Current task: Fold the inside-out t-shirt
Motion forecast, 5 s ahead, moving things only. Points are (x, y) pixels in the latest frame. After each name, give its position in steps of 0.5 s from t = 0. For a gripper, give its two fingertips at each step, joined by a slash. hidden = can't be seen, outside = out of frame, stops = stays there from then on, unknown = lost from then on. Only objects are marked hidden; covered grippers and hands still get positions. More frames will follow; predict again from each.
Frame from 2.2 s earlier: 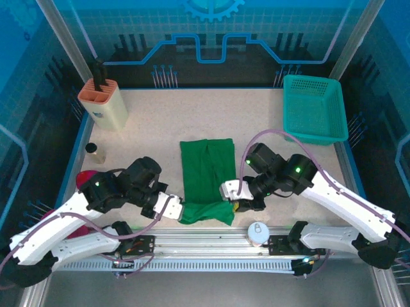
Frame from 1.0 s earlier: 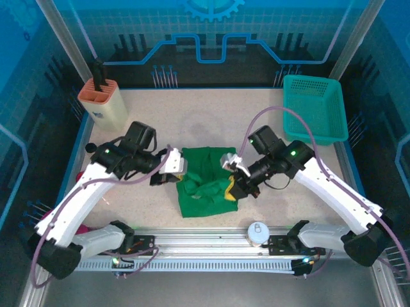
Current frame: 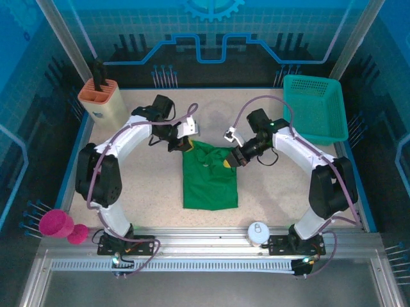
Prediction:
robot's left gripper: (193, 146)/(194, 147) (192, 138)/(195, 145) (188, 135)/(193, 141) (188, 141)/(196, 140) (190, 143)/(198, 141) (190, 142)/(190, 142) (180, 150)/(185, 149) (190, 180)/(197, 179) (177, 191)/(193, 190) (171, 142)/(190, 138) (179, 157)/(197, 152)
robot's right gripper: (225, 165)/(226, 164) (226, 159)/(231, 158) (233, 150)/(242, 147) (230, 156)/(240, 157) (227, 154)/(228, 154) (225, 153)/(225, 153) (230, 149)/(241, 154) (225, 182)/(230, 182) (224, 184)/(239, 175) (237, 142)/(252, 141) (229, 152)/(241, 152)

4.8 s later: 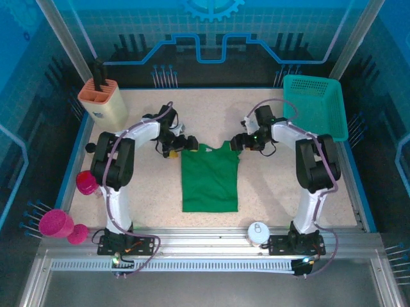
green t-shirt: (210, 178) (210, 178) (209, 179) (213, 175) (217, 171) (220, 168) (216, 163) (212, 158) (212, 156) (212, 156) (211, 169)
robot's left gripper: (178, 156)/(195, 151) (186, 159)/(200, 155) (193, 159)/(195, 158) (189, 107)/(189, 107) (204, 200)/(204, 201) (205, 176)/(205, 177) (197, 158)/(197, 158) (190, 161)/(194, 160) (177, 141)/(184, 138) (204, 145)/(211, 143) (193, 157)/(200, 157)
robot's right gripper: (232, 149)/(245, 149) (227, 157)/(233, 157) (227, 160)/(227, 160) (227, 109)/(228, 108) (244, 183)/(244, 182) (248, 163)/(249, 162) (237, 145)/(237, 145) (229, 151)/(229, 150) (234, 135)/(241, 138) (218, 150)/(222, 153) (220, 155)/(222, 158)

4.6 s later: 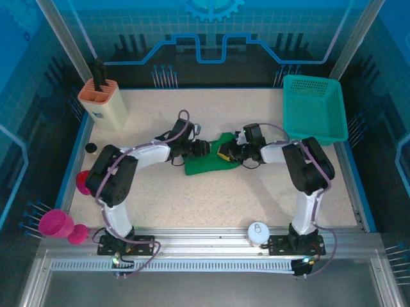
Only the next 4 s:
green t-shirt: (212, 155) (211, 172) (211, 187) (212, 189) (211, 194) (208, 201) stops
robot's left gripper: (201, 151)/(208, 150) (190, 162)/(197, 162) (182, 179)/(192, 180) (203, 172)/(212, 172) (195, 180)/(204, 181) (147, 145)/(171, 145) (136, 150)/(158, 153) (138, 143)/(159, 145) (137, 142)/(158, 143)
robot's right gripper: (218, 153)/(221, 155) (220, 159)/(223, 162) (220, 189)/(226, 191) (228, 170)/(232, 171) (227, 182)/(231, 183) (250, 145)/(272, 144) (273, 157)/(295, 157) (266, 140)/(287, 138) (266, 142)/(288, 139)

